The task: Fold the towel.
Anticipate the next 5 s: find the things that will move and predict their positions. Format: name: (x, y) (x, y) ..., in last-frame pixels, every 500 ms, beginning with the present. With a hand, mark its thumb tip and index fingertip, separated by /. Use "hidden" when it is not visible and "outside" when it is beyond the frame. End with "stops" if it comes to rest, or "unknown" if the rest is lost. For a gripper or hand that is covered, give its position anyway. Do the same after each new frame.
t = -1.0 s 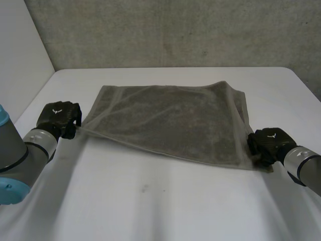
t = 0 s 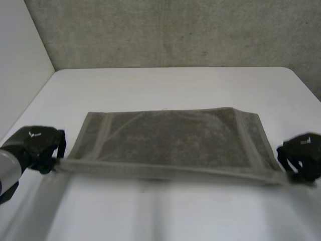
gray towel: (175, 144) (172, 138) (174, 132) (174, 133) (174, 133) (207, 138) (209, 140) (188, 141) (185, 141) (172, 142) (167, 142)
left robot hand: (54, 163)/(60, 158) (85, 117)/(90, 110) (91, 107)/(97, 86) (87, 111)/(95, 65) (89, 132)/(92, 87) (89, 138)/(92, 92) (89, 138)/(91, 92) (96, 138)/(100, 91) (120, 130)/(128, 81) (115, 129)/(122, 78) (133, 126)/(139, 76)
right robot hand: (292, 179)/(289, 172) (264, 123)/(257, 110) (260, 121)/(250, 87) (269, 130)/(258, 96) (270, 149)/(264, 131) outside (276, 109)/(270, 97) (165, 158)/(151, 132) (217, 167)/(203, 130) (166, 166)/(152, 143) (174, 145)/(161, 111)

